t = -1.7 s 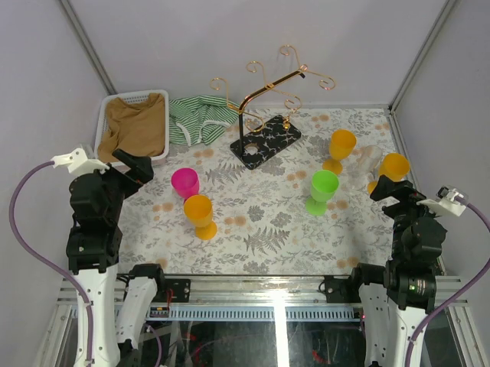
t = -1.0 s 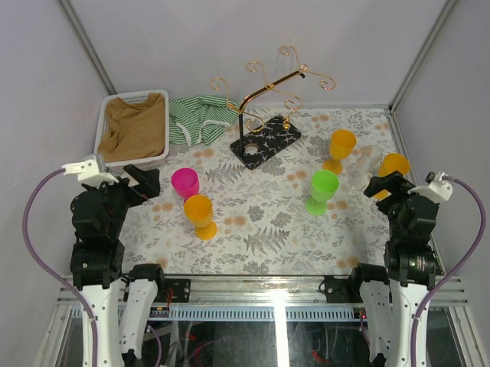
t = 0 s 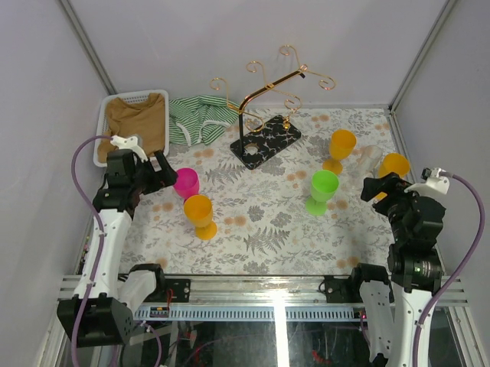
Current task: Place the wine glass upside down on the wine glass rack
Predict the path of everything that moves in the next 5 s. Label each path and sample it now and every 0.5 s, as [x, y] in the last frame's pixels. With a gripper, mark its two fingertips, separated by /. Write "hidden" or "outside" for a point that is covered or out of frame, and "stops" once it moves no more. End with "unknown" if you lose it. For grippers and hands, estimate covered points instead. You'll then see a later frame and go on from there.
robot's left gripper: [156, 182]/[179, 174] [157, 183]/[181, 175] [158, 157]/[183, 152] [157, 150]/[182, 148] [158, 149]/[183, 147] [159, 154]/[184, 152] [161, 151]/[185, 147] [153, 139]/[178, 134] [149, 136]/[176, 131] [150, 140]/[175, 133] [150, 142]/[175, 135]
robot's right gripper: [366, 178]/[388, 188] [363, 179]/[388, 190] [345, 174]/[367, 180] [336, 158]/[355, 159] [312, 113]/[335, 111] [275, 160]/[299, 152] [261, 177]/[283, 168] [247, 157]/[269, 146] [253, 153]/[274, 147] [251, 160]/[271, 155] [245, 152]/[263, 146]

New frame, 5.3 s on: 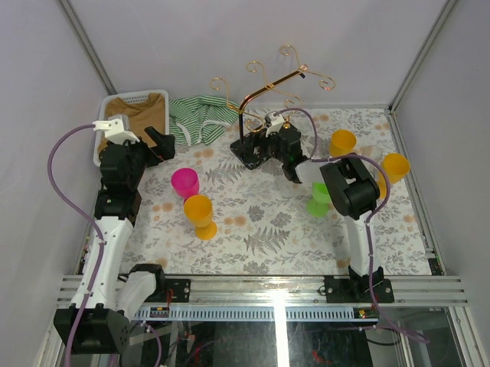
gold rack with black marble base: [266, 125] [266, 125] [266, 125] [266, 125] [259, 129] [254, 137] [253, 145] [253, 154] [252, 156] stops
robot's right gripper: [240, 146]/[257, 139] [234, 138]/[250, 130] [228, 140]/[241, 129] [225, 148]/[234, 134] [228, 159]/[235, 144] [228, 172]/[234, 155] [231, 187]/[236, 169] [237, 199]/[242, 180] [238, 204]/[244, 185] [234, 196]/[243, 178] [246, 188]/[258, 171]

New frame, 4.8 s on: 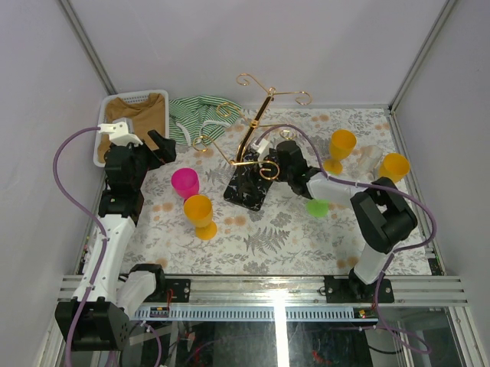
pink plastic wine glass: [186, 185] [186, 185] [186, 185] [186, 185] [186, 186] [187, 187] [187, 185] [182, 178] [184, 158] [188, 138] [191, 117]
robot's left gripper: [151, 147]/[176, 140] [152, 147]/[177, 140] [152, 152]/[177, 144] [154, 163]/[179, 155] [161, 173]/[185, 166] [159, 178]/[184, 171] [167, 182]/[179, 179] [170, 177]/[170, 177] [126, 135]/[126, 135] [143, 108]/[143, 108] [159, 111]/[159, 111]
robot's right gripper: [241, 189]/[252, 171] [254, 187]/[268, 168] [272, 186]/[290, 169] [287, 171]/[311, 156] [301, 139]/[331, 127] [302, 137]/[331, 126] [303, 131]/[329, 121] [303, 129]/[328, 120] [268, 123]/[293, 113] [228, 100]/[235, 96] [212, 99]/[210, 96]

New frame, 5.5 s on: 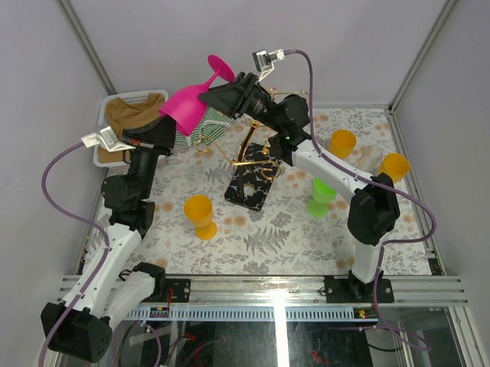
pink plastic wine glass: [194, 99] [192, 103] [190, 106] [233, 101] [283, 96] [299, 117] [314, 140] [310, 138] [300, 127] [295, 122] [292, 120]
robot's left gripper: [178, 110]/[178, 110] [187, 111]/[189, 111] [185, 112]/[197, 114] [168, 123]/[193, 125] [163, 129]/[190, 128] [164, 126]/[193, 125] [166, 126]/[195, 124] [162, 124]/[191, 121] [157, 123]/[186, 119] [157, 123]/[185, 119] [157, 119]/[185, 115]
robot's right gripper: [198, 95]/[197, 92] [200, 82]/[199, 80] [200, 80]/[200, 80] [222, 71]/[222, 71] [290, 74]/[290, 74] [327, 101]/[327, 101] [319, 126]/[319, 126] [311, 120]/[311, 120] [301, 115]/[301, 115] [293, 110]/[293, 110] [292, 106]/[292, 106]

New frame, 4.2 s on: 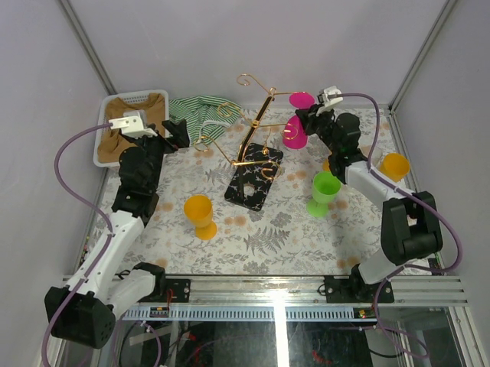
pink plastic wine glass: [297, 124] [294, 121] [291, 119] [294, 116] [297, 114] [300, 114] [300, 116] [303, 125] [308, 136] [310, 146] [302, 152]
gold rack with black marble base: [253, 158] [253, 158] [253, 158] [255, 155] [258, 153] stops
robot's left gripper: [157, 123]/[186, 119] [157, 120]/[185, 116] [156, 119]/[184, 115] [156, 118]/[184, 114] [158, 117]/[185, 113] [181, 89]/[205, 92] [191, 86]/[213, 89] [192, 87]/[213, 90] [190, 89]/[212, 92] [188, 90]/[211, 93] [186, 91]/[209, 95]
robot's right gripper: [298, 110]/[298, 110] [293, 108]/[293, 108] [293, 105]/[293, 105] [295, 103]/[295, 103] [303, 100]/[303, 100] [304, 100]/[304, 100] [305, 101]/[305, 101] [306, 111]/[306, 111] [316, 119]/[316, 119] [311, 134]/[312, 133] [297, 150]/[297, 150]

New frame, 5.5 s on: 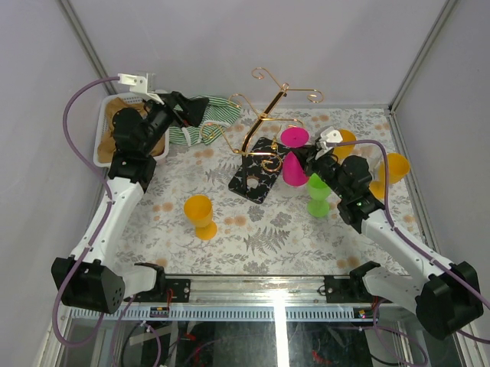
pink plastic wine glass: [295, 158] [295, 159] [296, 159] [294, 159] [290, 160] [288, 159] [286, 158] stops

